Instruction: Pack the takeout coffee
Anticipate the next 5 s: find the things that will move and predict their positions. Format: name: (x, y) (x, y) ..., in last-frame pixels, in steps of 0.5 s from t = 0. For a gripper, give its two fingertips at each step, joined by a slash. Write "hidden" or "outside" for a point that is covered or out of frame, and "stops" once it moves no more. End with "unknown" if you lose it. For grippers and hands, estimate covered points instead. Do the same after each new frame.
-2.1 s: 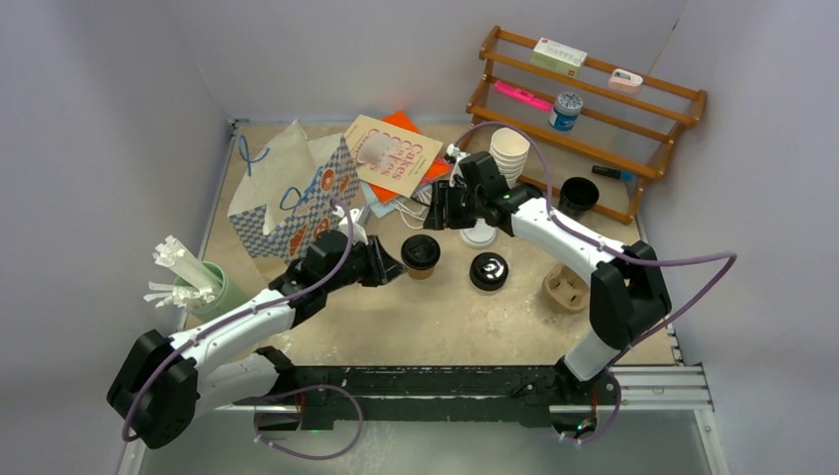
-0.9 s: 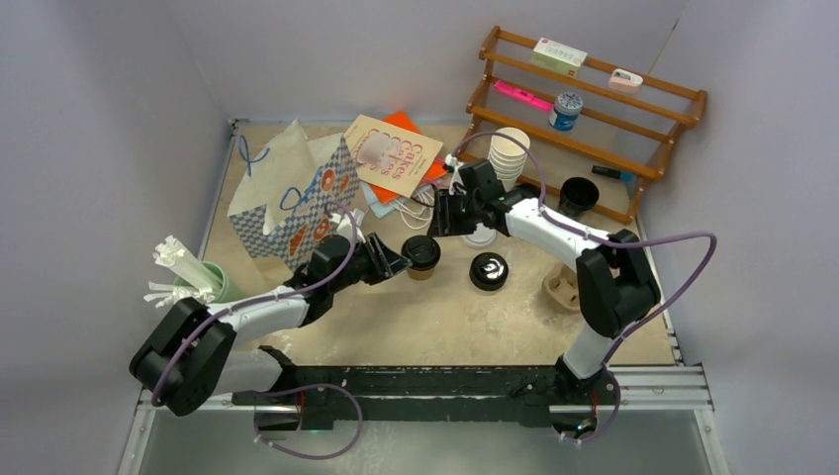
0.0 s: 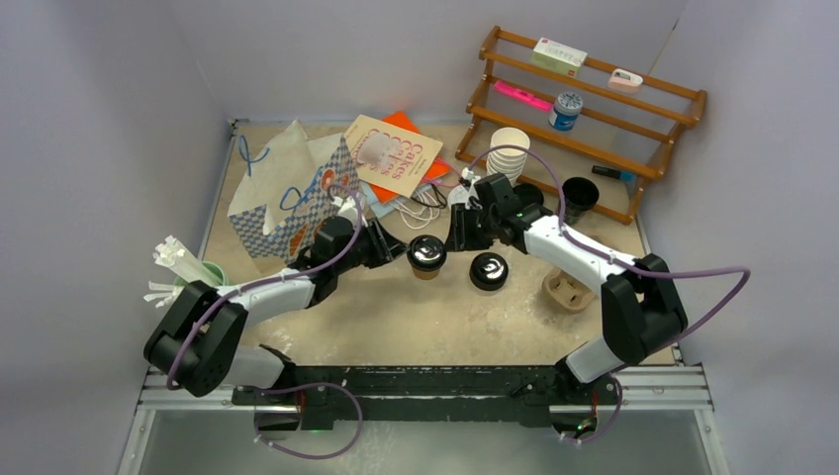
brown coffee cup with black lid: (426, 256) (426, 256) (427, 255) (427, 254) (427, 253) (428, 252) (429, 252) (429, 252) (429, 252) (427, 258) (421, 277)

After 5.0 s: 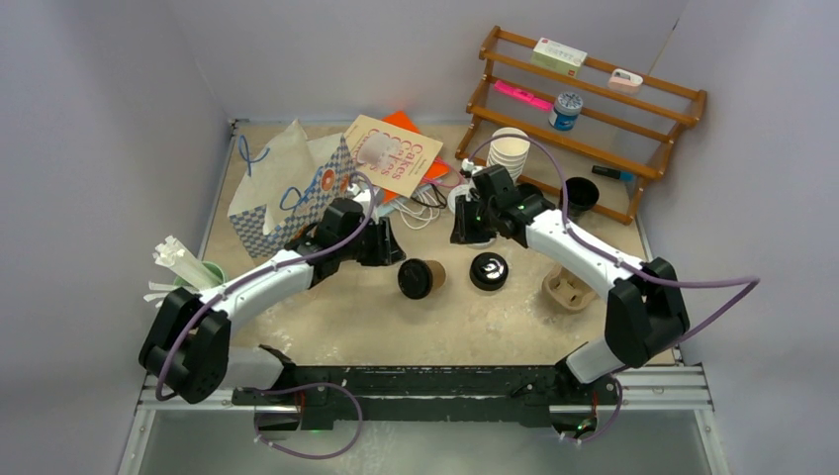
brown coffee cup with black lid: (421, 278) (395, 307) (390, 299) (384, 290) (381, 282) (387, 277) (401, 271) (413, 266) (406, 256) stops
robot's left gripper: (394, 256)/(404, 256) (394, 255)/(406, 256) (358, 266)/(377, 268) (352, 293)/(370, 291) (357, 287)/(375, 287) (369, 283)/(383, 284) (395, 265)/(407, 268) (421, 256)/(433, 259) (416, 242)/(430, 245) (391, 218)/(408, 222) (367, 253)/(379, 254)
robot's right gripper: (452, 239)/(458, 239) (421, 296)/(449, 280) (399, 300)/(426, 278) (386, 287)/(413, 275) (397, 267)/(403, 266) (405, 262)/(406, 262) (424, 263)/(426, 263) (434, 264)/(436, 264) (440, 260)/(442, 260) (429, 245)/(453, 241) (392, 236)/(422, 219)

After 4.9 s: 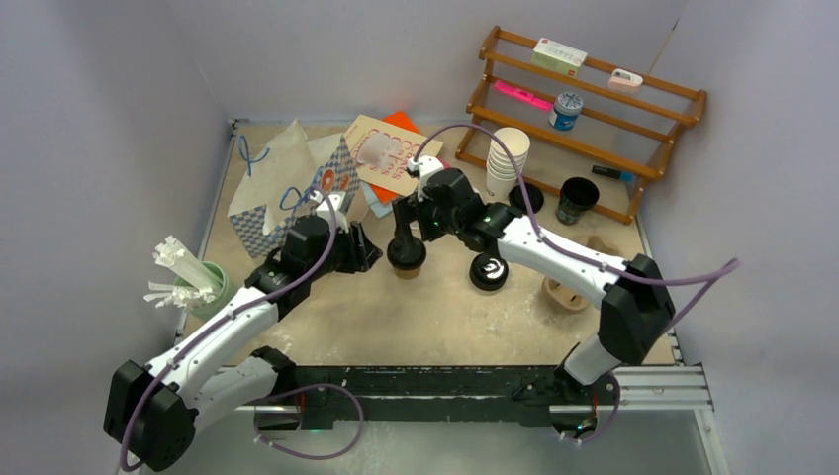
brown coffee cup with black lid: (406, 257) (408, 257) (408, 257) (411, 256) (415, 256) (417, 256) (417, 256) (417, 256) (419, 256) (428, 240) (432, 236)
robot's left gripper: (367, 250)/(380, 252) (377, 263)/(385, 262) (384, 261)/(390, 260) (387, 255)/(393, 255) (393, 251)/(397, 251) (393, 251)/(397, 251) (392, 249)/(397, 249) (392, 248)/(397, 248) (387, 229)/(392, 230) (303, 159)/(343, 160) (231, 171)/(269, 163)
robot's right gripper: (396, 235)/(426, 219) (385, 245)/(413, 227) (388, 254)/(414, 237) (397, 260)/(422, 243) (403, 261)/(429, 244) (401, 259)/(430, 240) (401, 255)/(429, 236) (403, 257)/(426, 240) (406, 255)/(429, 239) (418, 237)/(445, 225) (424, 235)/(450, 222)

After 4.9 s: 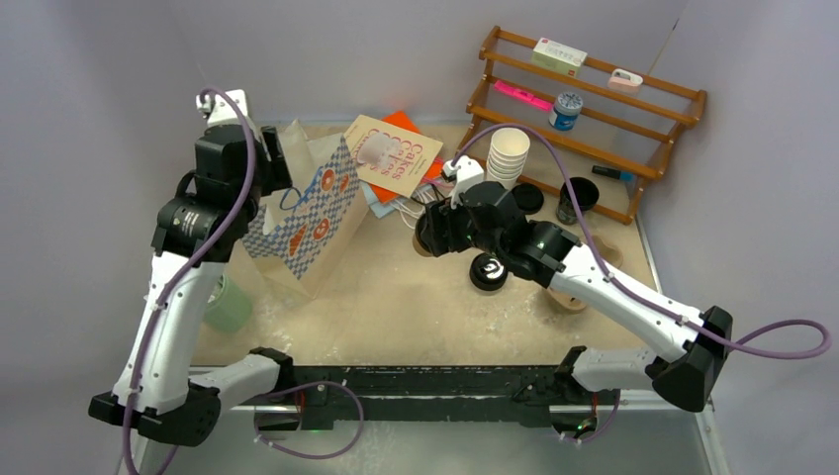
brown coffee cup with black lid: (433, 235) (431, 240) (434, 234) (458, 218) (473, 210) (467, 207) (467, 210) (468, 202) (467, 192) (469, 188) (461, 193)
blue checkered paper bag: (302, 211) (302, 211) (326, 214) (382, 236) (411, 244) (422, 271) (363, 290) (395, 266) (386, 268) (364, 275) (368, 274)
robot's left gripper: (241, 169)/(277, 163) (241, 189)/(270, 179) (281, 195)/(283, 194) (333, 221)/(334, 221) (366, 238)/(369, 237) (373, 240)/(401, 235) (357, 235)/(389, 240) (388, 216)/(394, 216) (357, 225)/(380, 223) (343, 252)/(380, 256) (322, 284)/(358, 292)
robot's right gripper: (424, 234)/(451, 221) (425, 239)/(451, 225) (430, 232)/(457, 218) (450, 216)/(481, 206) (462, 206)/(494, 199) (453, 205)/(483, 200) (454, 204)/(484, 199) (454, 199)/(484, 194) (454, 183)/(485, 179) (458, 181)/(490, 177) (453, 192)/(484, 187)

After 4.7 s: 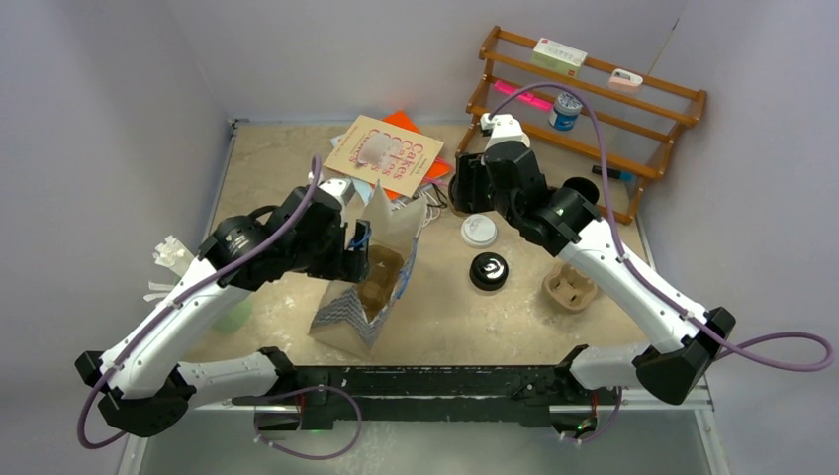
brown coffee cup with black lid: (468, 192) (455, 194) (442, 197) (460, 256) (458, 262) stops
blue checkered paper bag: (370, 273) (367, 276) (365, 278) (372, 239) (375, 229) stops
robot's left gripper: (331, 265)/(369, 271) (321, 284)/(359, 294) (330, 252)/(359, 255) (337, 219)/(339, 219) (349, 200)/(361, 197) (331, 214)/(360, 207) (335, 221)/(364, 216) (336, 244)/(367, 243) (327, 264)/(359, 267) (333, 243)/(362, 248) (311, 170)/(354, 170)
robot's right gripper: (456, 187)/(488, 183) (452, 191)/(483, 186) (439, 190)/(468, 183) (450, 247)/(477, 241) (444, 250)/(479, 244) (422, 180)/(460, 175) (372, 172)/(399, 167) (387, 171)/(387, 171) (389, 163)/(389, 163) (389, 165)/(389, 165) (379, 166)/(399, 163)

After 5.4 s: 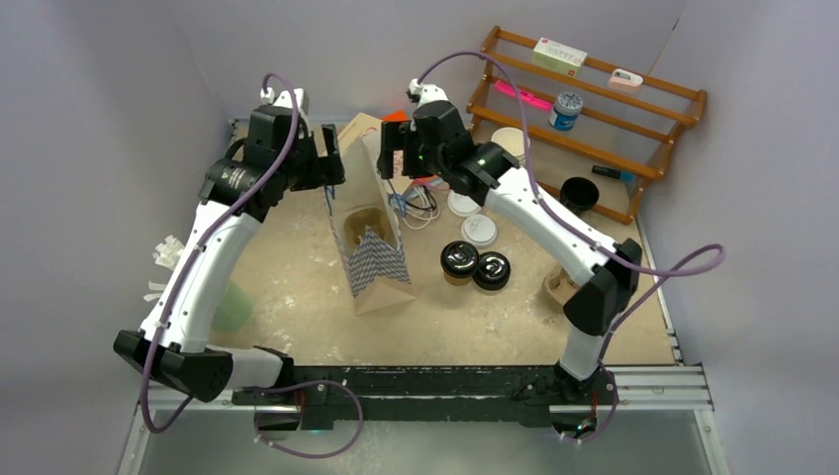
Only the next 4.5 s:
brown coffee cup with black lid: (458, 262) (458, 262) (458, 262) (457, 262) (456, 262) (458, 240) (411, 213) (344, 197) (332, 220) (338, 225)
blue checkered paper bag: (370, 230) (368, 232) (366, 234) (364, 234) (363, 234) (363, 234) (356, 247) (345, 263) stops
robot's left gripper: (301, 174)/(343, 169) (277, 176)/(317, 168) (285, 197)/(320, 188) (293, 197)/(321, 190) (298, 195)/(315, 191) (307, 193)/(309, 192) (312, 189)/(313, 188) (313, 194)/(314, 194) (297, 207)/(317, 203) (292, 189)/(313, 186)
robot's right gripper: (380, 163)/(417, 158) (429, 201)/(468, 195) (440, 238)/(478, 229) (443, 260)/(479, 250) (444, 259)/(474, 251) (449, 255)/(477, 247) (445, 160)/(479, 150) (333, 208)/(364, 187) (325, 223)/(356, 201) (328, 228)/(358, 208)

